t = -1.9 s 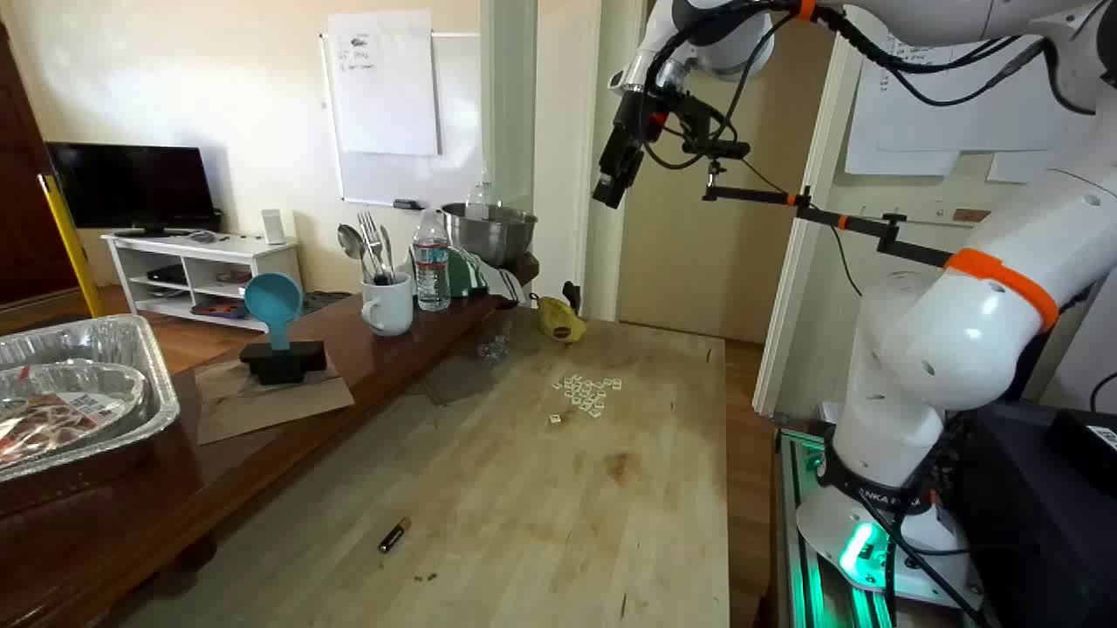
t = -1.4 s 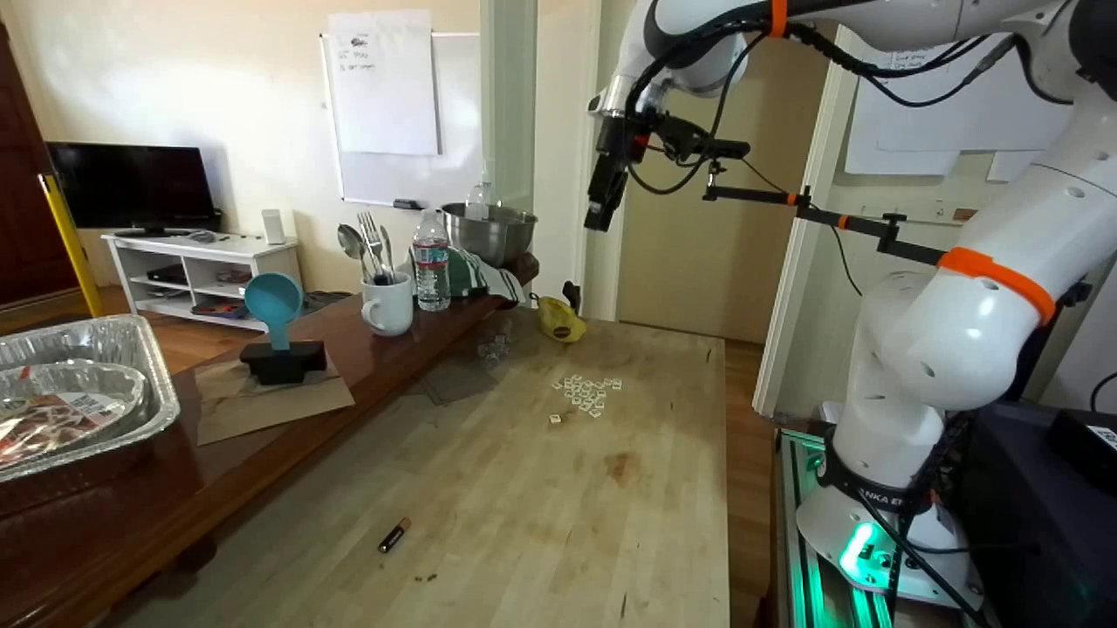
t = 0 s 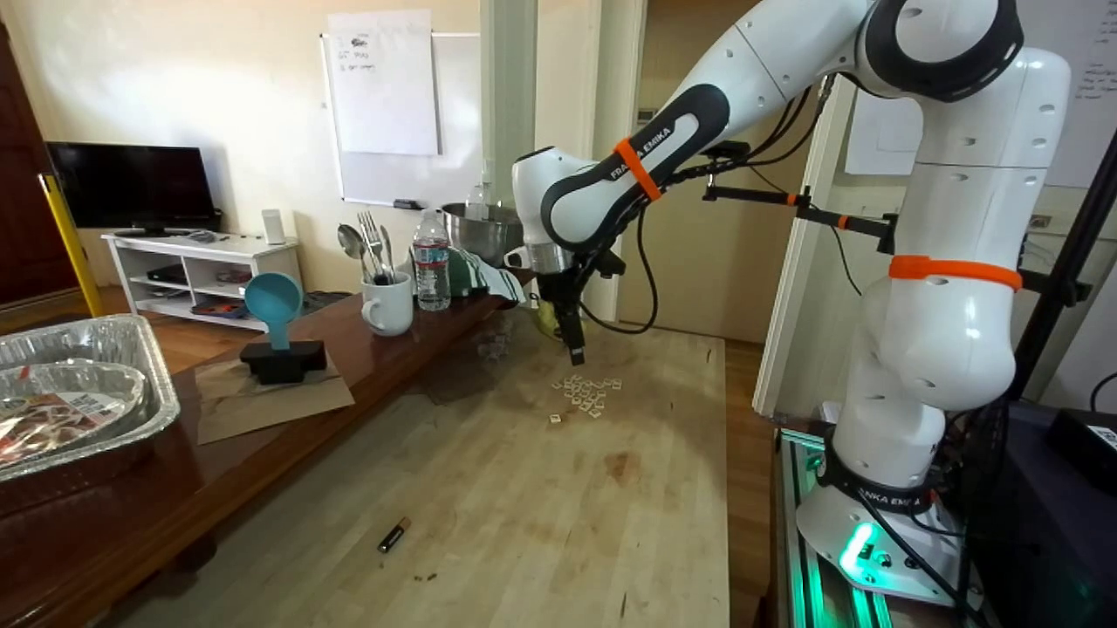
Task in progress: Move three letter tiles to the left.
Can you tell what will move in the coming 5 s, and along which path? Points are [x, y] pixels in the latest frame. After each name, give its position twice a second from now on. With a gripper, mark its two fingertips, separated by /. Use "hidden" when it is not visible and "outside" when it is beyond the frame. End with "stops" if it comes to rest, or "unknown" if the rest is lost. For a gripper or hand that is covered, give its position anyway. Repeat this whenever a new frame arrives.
gripper: [569, 341]/[579, 363] [550, 357]/[556, 377] [552, 384]/[554, 390] [554, 399]/[554, 399] [558, 412]/[558, 412] [558, 414]/[558, 415] [548, 417]/[548, 417] [545, 414]/[545, 414] [541, 392]/[541, 393] [566, 394]/[566, 394] [581, 393]/[581, 393]

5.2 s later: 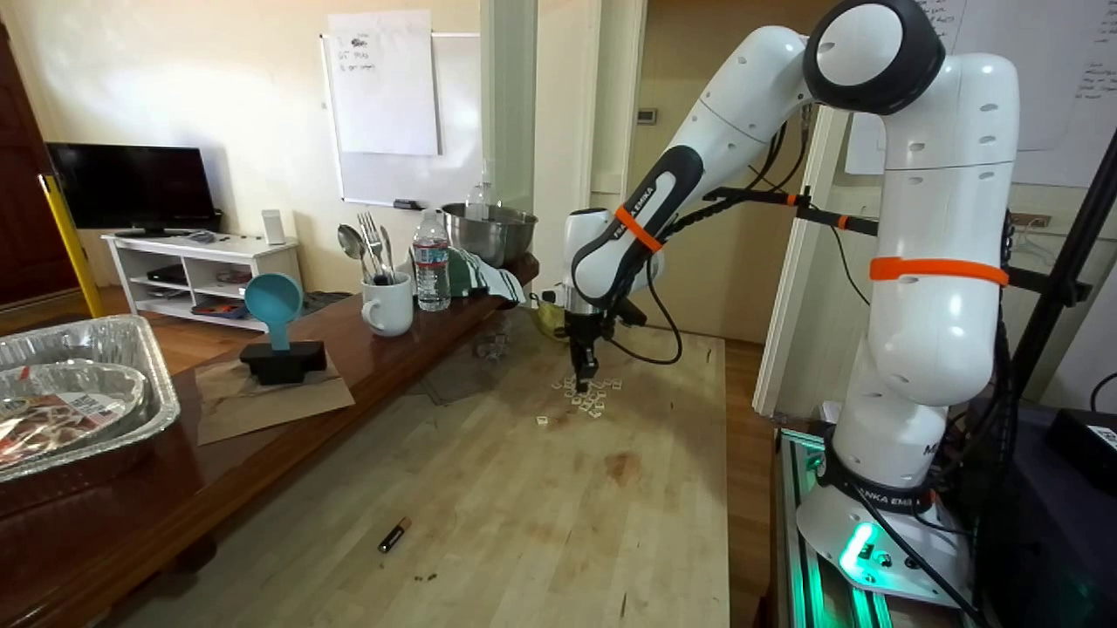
white letter tile: [576, 401] [576, 401] [573, 403] [566, 406] [558, 408] [555, 412] [551, 412] [547, 414] stops
gripper: [582, 390]/[582, 391] [576, 392]/[576, 392] [572, 400]/[572, 400] [566, 403]/[566, 403] [559, 404]/[559, 405] [554, 407]/[553, 407] [549, 407]/[549, 407] stops

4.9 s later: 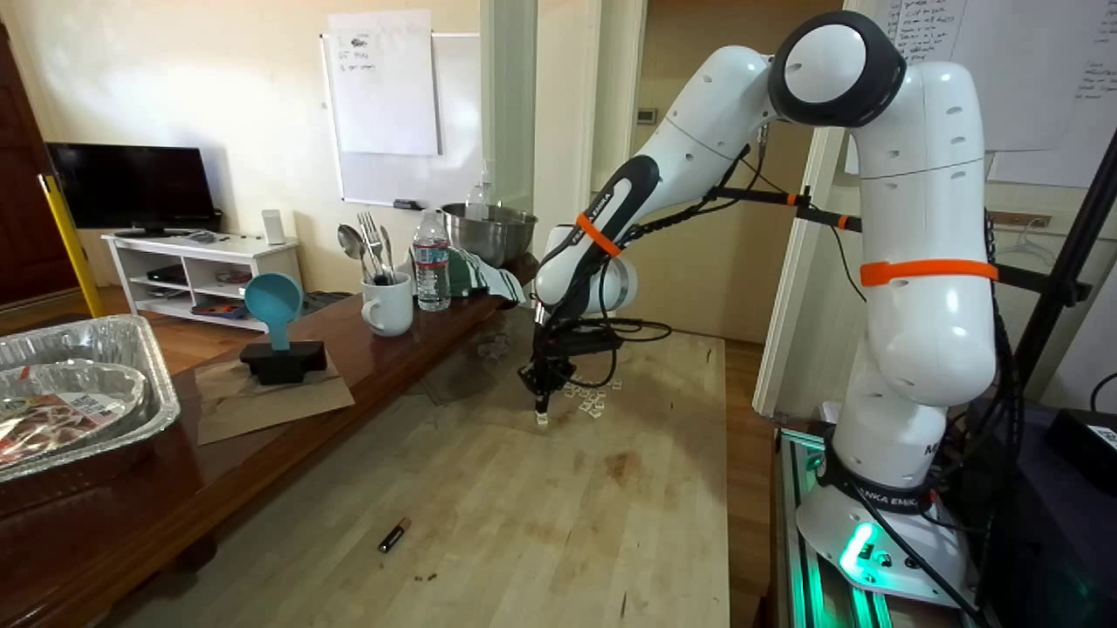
gripper: [542, 410]/[541, 410] [542, 412]/[542, 412] [542, 412]/[542, 412] [535, 400]/[535, 400] [542, 394]/[542, 394] [556, 394]/[556, 394] stops

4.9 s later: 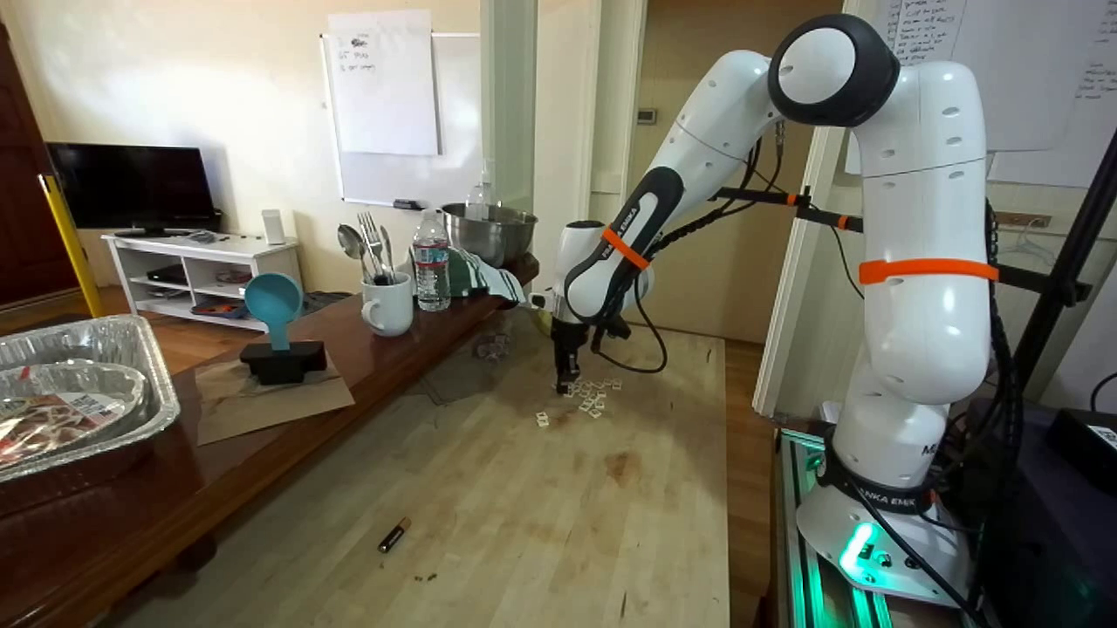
white letter tile: [567, 394] [565, 396] [560, 399] [552, 403] [546, 407] [544, 409] stops
gripper: [562, 391]/[562, 391] [560, 392]/[560, 392] [554, 395]/[554, 395] [546, 398]/[546, 398] [540, 401]/[539, 402] stops

